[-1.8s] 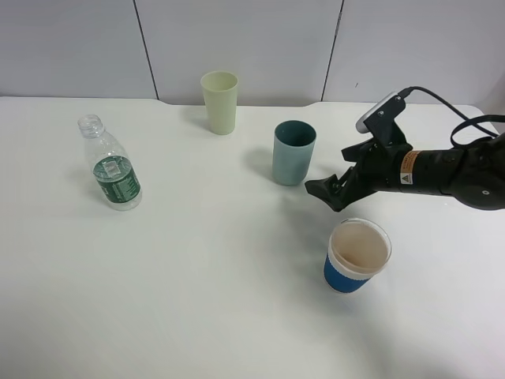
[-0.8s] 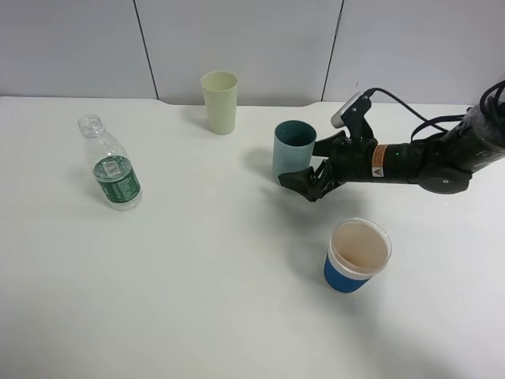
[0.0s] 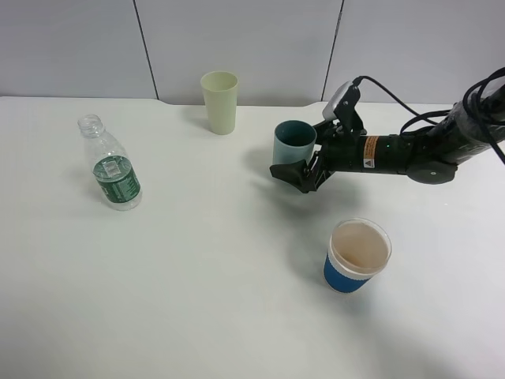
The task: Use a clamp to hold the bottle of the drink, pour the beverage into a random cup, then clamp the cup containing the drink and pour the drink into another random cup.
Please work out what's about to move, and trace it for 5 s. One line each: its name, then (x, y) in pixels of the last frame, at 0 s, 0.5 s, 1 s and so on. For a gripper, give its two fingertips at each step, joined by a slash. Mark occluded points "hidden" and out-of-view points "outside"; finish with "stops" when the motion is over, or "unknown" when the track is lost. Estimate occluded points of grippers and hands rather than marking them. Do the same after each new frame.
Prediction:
teal cup: (294, 153) (294, 153) (294, 153) (294, 153) (292, 154) (289, 155) (294, 150) (301, 120) (296, 84) (286, 54) (274, 44)
black robot gripper: (270, 170)/(297, 133) (269, 176)/(297, 135) (269, 177)/(296, 135) (265, 177)/(290, 137) (264, 171)/(287, 138) (266, 167)/(282, 144) (270, 159)/(286, 140) (276, 128)/(292, 110) (271, 96)/(286, 77) (260, 70)/(273, 49) (249, 66)/(262, 39)

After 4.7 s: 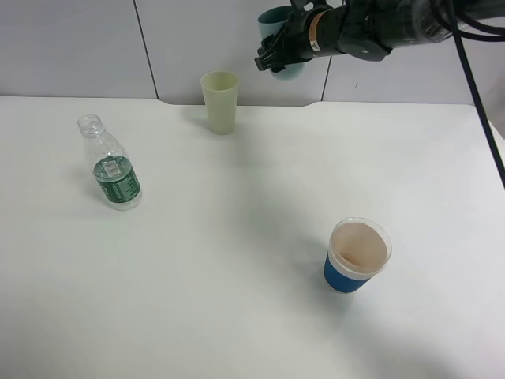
teal cup: (282, 43) (270, 45) (257, 48) (250, 48) (246, 47) (243, 46) (244, 44) (244, 42) stops
black robot gripper: (256, 61)/(268, 39) (245, 68)/(258, 38) (234, 76)/(248, 37) (230, 80)/(243, 36) (230, 83)/(241, 36) (231, 85)/(239, 36) (235, 86)/(239, 34) (240, 86)/(240, 32) (243, 86)/(240, 31) stops

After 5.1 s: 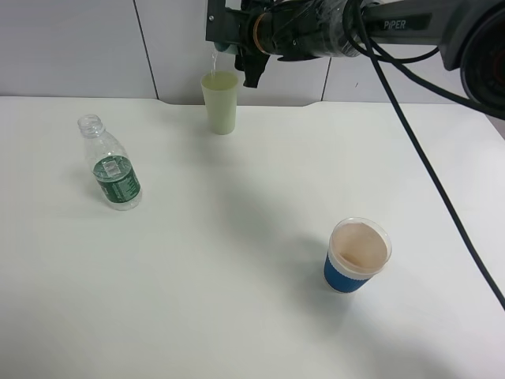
teal cup: (245, 38) (245, 37) (245, 37) (246, 36) (246, 34) (248, 33) (248, 32) (245, 31) (245, 30) (244, 32) (228, 25)
black robot gripper: (245, 85)/(239, 30) (247, 85)/(239, 30) (249, 85)/(238, 29) (252, 85)/(238, 29) (256, 84)/(237, 28) (262, 84)/(236, 28) (266, 83)/(234, 28) (266, 82)/(231, 28) (268, 81)/(230, 28) (265, 82)/(231, 28) (230, 63)/(215, 20)

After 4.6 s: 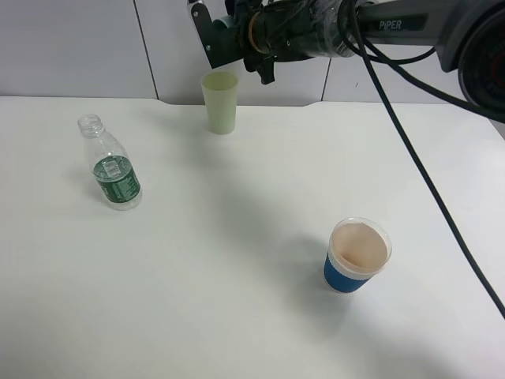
teal cup: (244, 32) (225, 24) (206, 15) (188, 16) (180, 57) (189, 96) (219, 118) (241, 140) (246, 157) (247, 161) (248, 164)
black robot gripper: (264, 83)/(231, 28) (222, 58)/(211, 18) (181, 33)/(191, 8) (148, 23)/(175, 8) (148, 71)/(176, 49) (160, 112)/(188, 86) (193, 134)/(216, 108) (218, 155)/(238, 130) (224, 172)/(242, 146) (226, 178)/(244, 150) (226, 180)/(246, 149)

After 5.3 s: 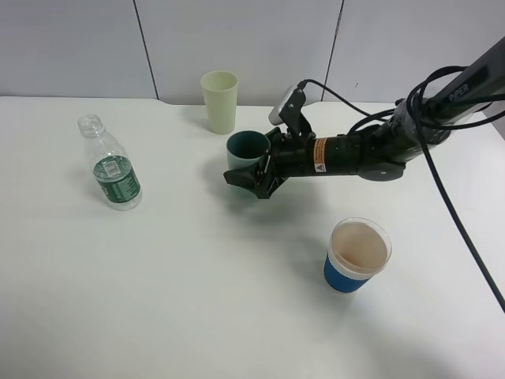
black robot gripper: (224, 175)/(249, 140) (222, 126)/(246, 96) (252, 69)/(289, 36) (372, 28)/(407, 11) outside outside outside outside outside outside outside

